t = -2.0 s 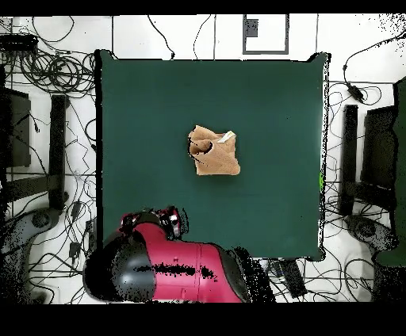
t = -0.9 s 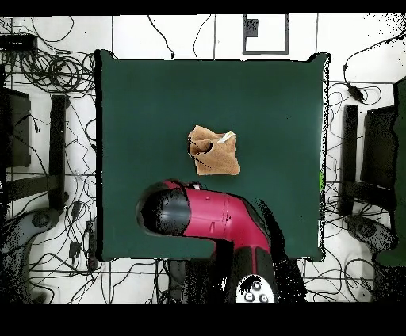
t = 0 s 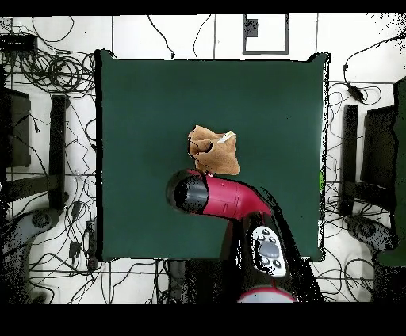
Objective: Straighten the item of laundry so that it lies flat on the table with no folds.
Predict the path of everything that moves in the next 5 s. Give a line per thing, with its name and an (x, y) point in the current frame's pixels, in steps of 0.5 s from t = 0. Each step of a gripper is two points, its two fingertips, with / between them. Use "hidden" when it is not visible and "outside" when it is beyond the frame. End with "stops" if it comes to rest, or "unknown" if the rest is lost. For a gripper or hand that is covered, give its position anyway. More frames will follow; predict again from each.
gripper: (191, 175)/(204, 175) (191, 170)/(203, 170) (191, 165)/(203, 166) (188, 161)/(202, 161) (185, 158)/(200, 160) (185, 159)/(200, 160) (182, 159)/(197, 160) (181, 163)/(195, 164) (188, 163)/(202, 165) (197, 163)/(211, 166) (207, 164)/(220, 167)

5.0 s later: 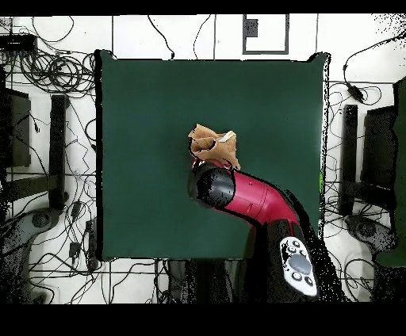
gripper: (208, 164)/(221, 167) (214, 160)/(226, 163) (214, 159)/(226, 161) (207, 152)/(220, 155) (196, 149)/(211, 151) (198, 146)/(212, 148) (208, 138)/(221, 141) (213, 137)/(226, 140) (212, 137)/(225, 140) (212, 134)/(225, 137) (218, 130)/(231, 133)

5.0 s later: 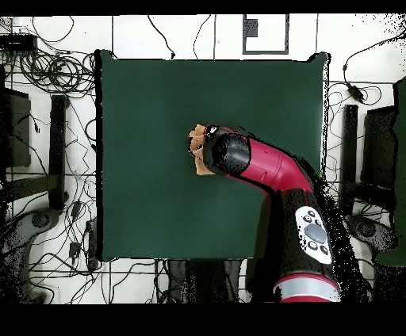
gripper: (219, 129)/(232, 132) (222, 129)/(236, 131) (216, 128)/(230, 130) (214, 127)/(227, 129) (214, 126)/(227, 128) (209, 123)/(223, 125) (202, 127)/(216, 129) (190, 141)/(204, 142) (189, 142)/(203, 143) (192, 142)/(206, 143) (201, 139)/(214, 140)

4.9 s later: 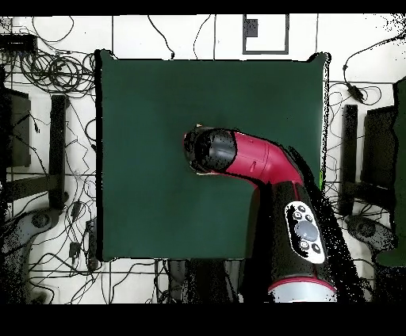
gripper: (199, 140)/(212, 141) (206, 136)/(220, 138) (215, 132)/(228, 134) (214, 133)/(228, 135) (213, 134)/(226, 136) (208, 142)/(221, 144) (207, 149)/(219, 150) (207, 152)/(219, 153) (212, 150)/(224, 151) (220, 153)/(233, 155) (219, 159)/(232, 161)

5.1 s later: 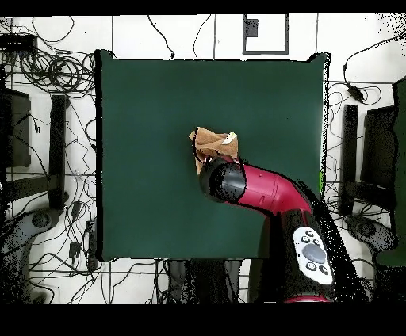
tan towel with white tag: (216, 152) (216, 152) (216, 152) (216, 152) (216, 152) (216, 152) (215, 152) (214, 152) (212, 152) (206, 156) (201, 158)
gripper: (219, 160)/(232, 161) (219, 160)/(232, 161) (219, 160)/(232, 161) (225, 161)/(225, 161) (225, 161)/(225, 161) (225, 161)/(225, 161) (224, 165)/(224, 165) (223, 165)/(223, 165) (219, 165)/(219, 165) (204, 173)/(204, 173) (199, 175)/(199, 175)

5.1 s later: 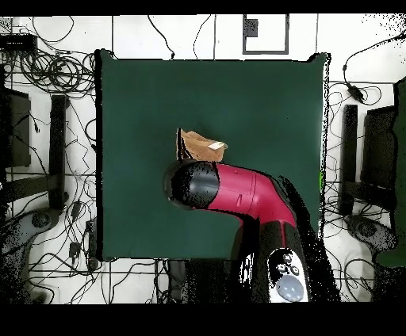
tan towel with white tag: (200, 158) (195, 158) (187, 158) (179, 156) (177, 151) (177, 143) (182, 136) (197, 128) (216, 122) (228, 118) (237, 116)
gripper: (198, 175)/(198, 175) (194, 176)/(194, 176) (188, 174)/(188, 174) (182, 174)/(182, 174) (177, 168)/(177, 168) (176, 160)/(176, 160) (180, 151)/(180, 151) (201, 137)/(201, 137) (225, 126)/(225, 126) (236, 120)/(236, 120) (258, 117)/(258, 117)

